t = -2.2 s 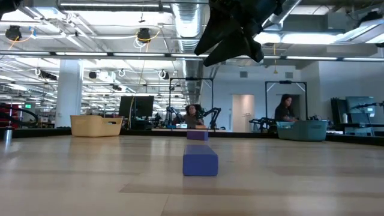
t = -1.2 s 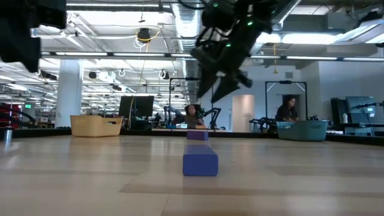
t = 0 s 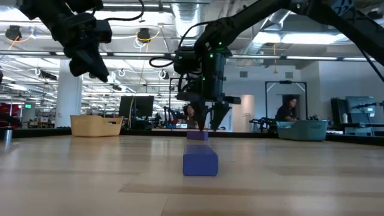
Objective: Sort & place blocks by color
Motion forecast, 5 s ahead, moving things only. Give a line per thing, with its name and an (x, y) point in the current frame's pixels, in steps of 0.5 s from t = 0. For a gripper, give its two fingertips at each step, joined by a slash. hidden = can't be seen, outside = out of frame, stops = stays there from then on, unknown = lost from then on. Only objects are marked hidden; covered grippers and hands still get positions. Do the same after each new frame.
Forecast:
purple rectangular block: (197, 136) (197, 136) (197, 136) (201, 136) (208, 136) stops
robot's left gripper: (106, 81)/(107, 76) (124, 87)/(126, 82) (128, 84)/(130, 79) (126, 81)/(128, 76) (120, 78)/(123, 72) (164, 57)/(165, 49) (170, 53)/(172, 44) (171, 52)/(173, 43) (174, 43)/(175, 33) (178, 31)/(178, 13) (196, 13)/outside
robot's right gripper: (203, 131)/(217, 130) (204, 131)/(215, 131) (206, 134)/(213, 135) (210, 132)/(210, 132) (203, 110)/(203, 110) (219, 70)/(219, 70) (227, 66)/(227, 66) (220, 62)/(220, 62) (216, 55)/(216, 55) (209, 40)/(209, 40) (200, 21)/(200, 21)

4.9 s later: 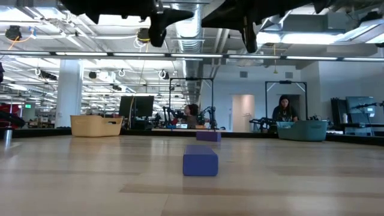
purple rectangular block: (208, 136) (208, 136) (208, 134) (208, 130) (207, 126) (211, 91) (214, 58) (210, 41) (204, 26) (200, 17) (197, 11)
robot's left gripper: (192, 15)/outside (191, 31)/(193, 15) (186, 37)/(189, 21) (182, 46)/(186, 31) (182, 47)/(186, 33) (173, 48)/(178, 36) (183, 47)/(187, 32) (186, 48)/(190, 33) (189, 38)/(194, 20) (184, 28)/(188, 12) (181, 25)/(185, 8)
robot's right gripper: (202, 22)/(202, 22) (214, 93)/(216, 94) (204, 129)/(212, 131) (211, 141)/(216, 142) (214, 137)/(217, 137) (213, 85)/(217, 86) (220, 60)/(223, 62) (215, 48)/(218, 50) (207, 34)/(211, 37) (204, 24)/(207, 26) (201, 19)/(205, 21)

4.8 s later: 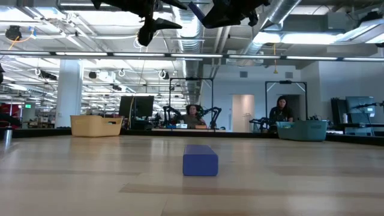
purple rectangular block: (199, 14) (194, 7) (182, 2) (175, 2) (172, 4) (172, 8) (163, 25) (133, 60) (83, 62) (19, 46) hidden
robot's left gripper: (181, 27)/(185, 10) (179, 5)/outside outside (166, 13)/outside (166, 12)/outside (168, 7)/outside (162, 21)/(162, 19) (136, 50)/(137, 49) (93, 53)/(93, 52) (41, 39)/(40, 36) outside
robot's right gripper: (203, 22)/(207, 24) (198, 8)/(202, 10) (185, 7)/(188, 9) (175, 6)/(178, 7) (175, 8)/(179, 9) (178, 15)/(182, 16) (176, 15)/(180, 17) (174, 25)/(182, 32) (164, 19)/(173, 31) (171, 13)/(179, 24) (153, 39)/(161, 49)

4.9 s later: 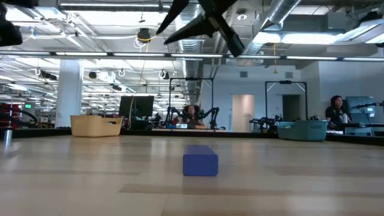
blue-violet rectangular block: (200, 160) (200, 160) (200, 160) (200, 160) (200, 160) (209, 159) (71, 153) (33, 150) (29, 149) (62, 124) (137, 72)
robot's left gripper: outside outside outside outside outside outside (64, 38)/(61, 22) (80, 29)/(82, 12) (62, 39)/(57, 21) (45, 47)/(35, 29) (74, 43)/(68, 29)
robot's right gripper: (160, 32)/(168, 41) (118, 51)/(129, 62) (122, 57)/(136, 71) (178, 98)/(206, 114) (186, 125)/(230, 141) (193, 155)/(221, 163) (191, 104)/(193, 106) (124, 53)/(130, 63) (22, 113)/(58, 117) (47, 149)/(59, 149) (152, 67)/(155, 69)

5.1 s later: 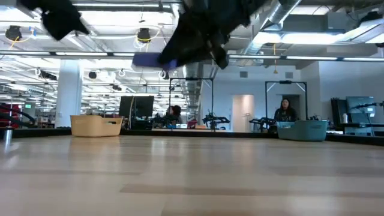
blue-violet rectangular block: (155, 61) (177, 2) (179, 1) (93, 19) (7, 37) hidden hidden hidden hidden hidden hidden
robot's left gripper: (86, 34)/(79, 19) (154, 5)/outside outside (162, 2)/outside outside outside outside outside (56, 46)/(53, 34) (145, 17)/(145, 17) (135, 19)/(135, 19)
robot's right gripper: (159, 63)/(162, 66) outside/(176, 1) outside outside/(177, 7) (185, 45)/(195, 66) (194, 54)/(205, 72) (191, 59)/(202, 76) (199, 51)/(209, 68) outside outside/(229, 0) outside

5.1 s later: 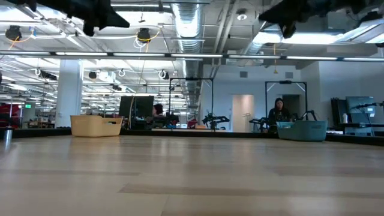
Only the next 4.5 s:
robot's left gripper: (130, 26)/(130, 26) (123, 10)/(123, 10) (109, 23)/(109, 23) (98, 19)/(98, 19) (98, 29)/(98, 29) (102, 31)/(102, 31) (104, 38)/(104, 38) (105, 47)/(105, 47) (104, 51)/(104, 51) (105, 53)/(105, 53)
robot's right gripper: (258, 12)/(258, 13) outside outside (305, 0)/(304, 0) (301, 22)/(301, 22) (304, 22)/(303, 23) (308, 22)/(308, 22) (316, 29)/(315, 30) (313, 35)/(311, 36) (312, 46)/(311, 47)

